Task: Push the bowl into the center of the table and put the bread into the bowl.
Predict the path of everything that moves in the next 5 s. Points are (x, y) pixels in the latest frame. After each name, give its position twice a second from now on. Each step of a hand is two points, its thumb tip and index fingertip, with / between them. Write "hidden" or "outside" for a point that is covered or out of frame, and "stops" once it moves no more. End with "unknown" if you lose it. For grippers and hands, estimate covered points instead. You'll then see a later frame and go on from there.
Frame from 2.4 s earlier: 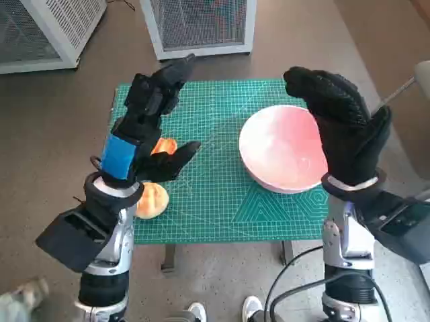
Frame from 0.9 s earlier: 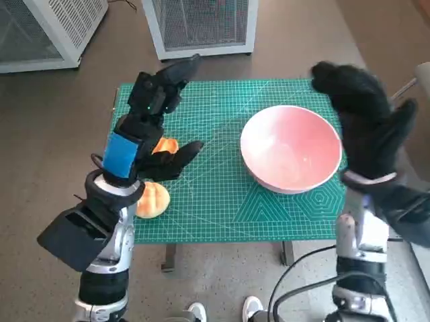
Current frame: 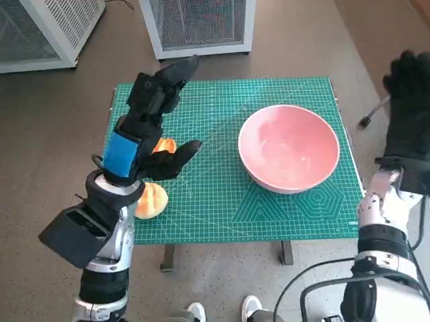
pink bowl: (289, 149) (289, 149) (289, 149) (282, 150) (271, 153) (260, 155) (247, 156) (236, 157) (232, 158) stops
hand on the left: (200, 142)/(197, 57) (199, 143)/(195, 59) (197, 144)/(194, 60) (195, 145)/(192, 63) (193, 147)/(189, 65) (190, 148)/(185, 68) (181, 150)/(175, 72) (177, 151)/(169, 71) (171, 153)/(162, 71) (156, 149)/(142, 69) (143, 142)/(126, 63)
hand on the right: (429, 77)/(411, 54) (420, 93)/(396, 76) (411, 108)/(381, 99) (396, 114)/(363, 108) (376, 114)/(344, 107) (357, 113)/(324, 107) (341, 108)/(310, 102) (330, 104)/(298, 100) (330, 96)/(297, 91) (346, 71)/(307, 60) (362, 66)/(306, 45)

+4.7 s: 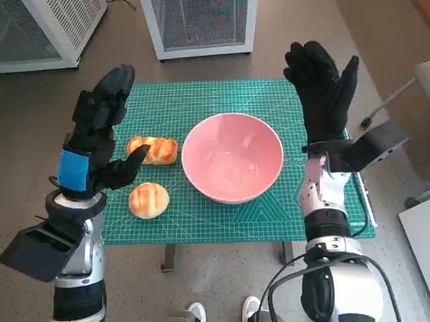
long striped bread: (153, 150) (153, 150) (153, 150) (153, 150) (153, 150) (153, 150) (153, 150) (153, 150) (150, 150) (151, 110) (175, 98)
hand on the left: (148, 146)/(131, 67) (142, 146)/(128, 65) (139, 154)/(135, 70) (147, 155)/(153, 80) (148, 159)/(165, 93) (152, 165)/(173, 113) (155, 168)/(172, 127) (157, 168)/(174, 135) (159, 166)/(171, 138) (161, 130)/(175, 93) (179, 120)/(202, 79)
hand on the right: (355, 57)/(311, 43) (362, 77)/(296, 53) (363, 104)/(272, 75) (365, 111)/(269, 80) (366, 112)/(269, 82) (365, 115)/(269, 85) stops

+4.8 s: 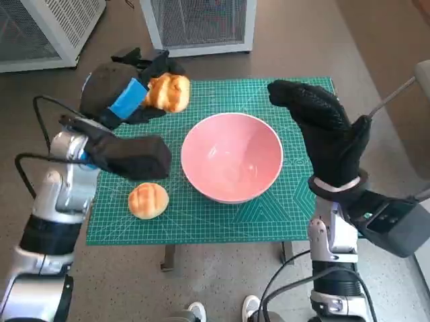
long striped bread: (157, 91) (202, 108) (230, 160) (230, 164) (230, 168) (229, 172) (232, 167) (231, 169) stops
hand on the left: (165, 112)/(183, 70) (201, 132)/(230, 92) (220, 172)/(259, 132) (191, 186)/(223, 134) (162, 199)/(187, 135) (133, 213)/(150, 137) (130, 222)/(149, 153) (138, 226)/(157, 166) (147, 225)/(168, 172) (154, 220)/(173, 181) (154, 214)/(169, 189)
hand on the right: (367, 117)/(271, 86) (369, 117)/(271, 87) (370, 119)/(273, 90) (370, 121)/(274, 92) (370, 122)/(274, 93) stops

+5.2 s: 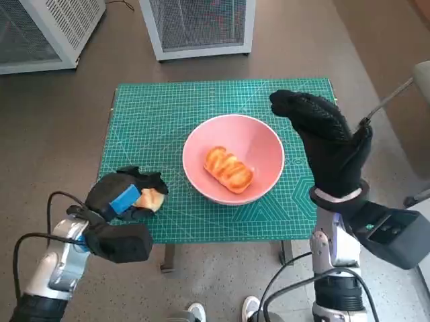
round bread bun: (145, 197) (151, 156) (157, 116) (222, 119) (244, 134) (248, 145) (252, 155) (254, 162) stops
hand on the left: (153, 213)/(167, 191) (160, 176)/(174, 153) (167, 139)/(181, 114) (225, 142)/(245, 123) (245, 153)/(265, 138) (237, 154)/(268, 121) (232, 151)/(258, 103) (224, 146)/(239, 82) (206, 134)/(202, 56) (195, 133)/(191, 55) (195, 133)/(193, 55)
hand on the right: (368, 123)/(272, 96) (368, 123)/(272, 97) (368, 124)/(271, 98) (365, 123)/(271, 98) (368, 127)/(273, 99) (373, 131)/(278, 100) (372, 129)/(278, 99) (376, 125)/(280, 94) (398, 112)/(295, 76) (401, 97)/(296, 62) (400, 95)/(296, 59)

